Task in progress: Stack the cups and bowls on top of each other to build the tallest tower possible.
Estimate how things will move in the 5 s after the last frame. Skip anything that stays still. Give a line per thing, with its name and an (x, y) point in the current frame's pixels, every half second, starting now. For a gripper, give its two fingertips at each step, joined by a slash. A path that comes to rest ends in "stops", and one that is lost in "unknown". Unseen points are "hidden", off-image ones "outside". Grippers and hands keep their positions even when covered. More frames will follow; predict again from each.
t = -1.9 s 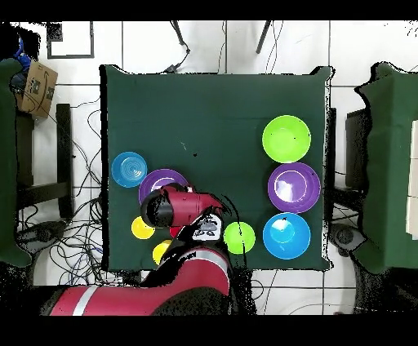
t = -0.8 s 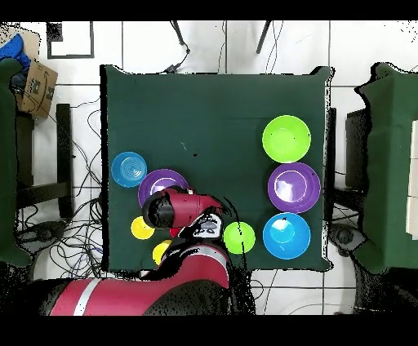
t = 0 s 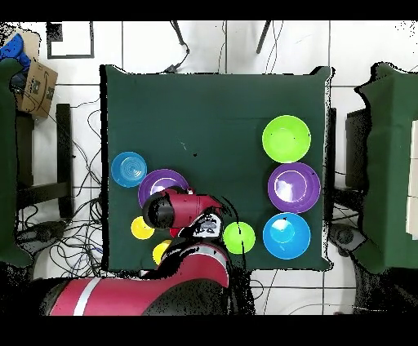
large purple bowl: (163, 194) (162, 194) (162, 194) (169, 190) (176, 184) (180, 173) (185, 164) (196, 160) (207, 160) stops
gripper: (179, 190)/(191, 190) (182, 189)/(188, 189) (182, 190)/(188, 190) (186, 188)/(191, 188) (198, 178)/(201, 178) (200, 168)/(202, 168) (204, 158)/(206, 158) (216, 157)/(217, 157) (230, 161)/(231, 160) (230, 158)/(231, 158) (229, 157)/(230, 157)

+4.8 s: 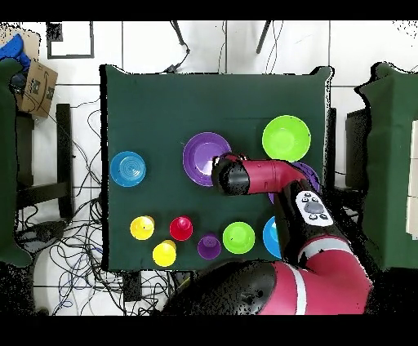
gripper: (229, 157)/(230, 157) (229, 157)/(230, 157) (229, 157)/(230, 157) (228, 155)/(229, 154) (229, 155)/(230, 155) (230, 156)/(231, 156) (229, 162)/(240, 161) (228, 162)/(240, 161) (225, 164)/(237, 163) (217, 177)/(228, 176) (211, 182)/(223, 180)

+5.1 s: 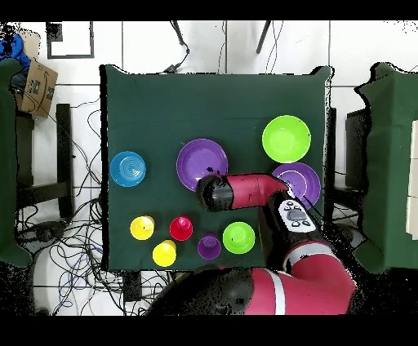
large purple bowl: (202, 165) (200, 166) (198, 169) (199, 170) (199, 170) (200, 170) (203, 174) stops
gripper: (210, 182)/(222, 180) (208, 183)/(220, 181) (208, 185)/(220, 183) (211, 182)/(222, 180) (215, 172)/(227, 170) (220, 165)/(232, 163) (215, 162)/(227, 160) (215, 161)/(226, 159) (217, 162)/(228, 160) (215, 155)/(227, 154) (215, 150)/(227, 149)

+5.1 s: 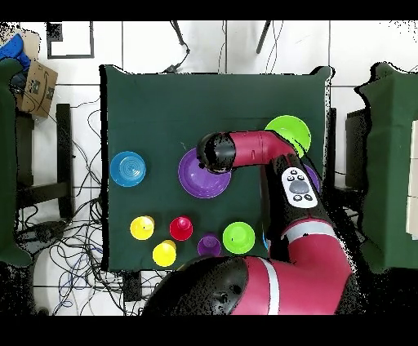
gripper: (214, 149)/(226, 148) (210, 147)/(222, 146) (213, 143)/(226, 142) (216, 140)/(229, 139) (222, 133)/(236, 133) (238, 132)/(253, 133) (241, 129)/(256, 130) (225, 130)/(240, 129) (207, 127)/(222, 126) (180, 131)/(196, 128) (172, 138)/(188, 135)

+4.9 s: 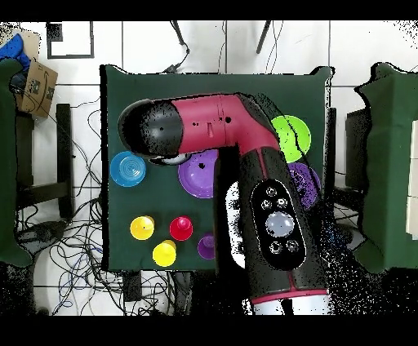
gripper: (172, 137)/(188, 134) (180, 145)/(195, 143) (184, 149)/(199, 147) (186, 155)/(201, 153) (191, 157)/(206, 156) (191, 156)/(206, 155) (192, 152)/(207, 151) (202, 158)/(216, 157) (216, 179)/(229, 183) (223, 200)/(235, 205) (225, 208)/(237, 214)

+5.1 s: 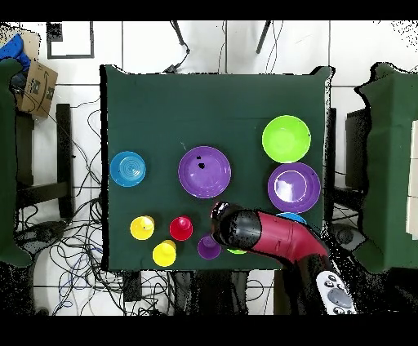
gripper: (225, 209)/(237, 214) (226, 212)/(237, 218) (225, 212)/(236, 219) (224, 215)/(235, 222) (222, 221)/(233, 228) (223, 220)/(233, 227) (223, 223)/(233, 229) (221, 224)/(232, 231) (224, 227)/(234, 234) (226, 226)/(236, 232) (233, 227)/(233, 227)

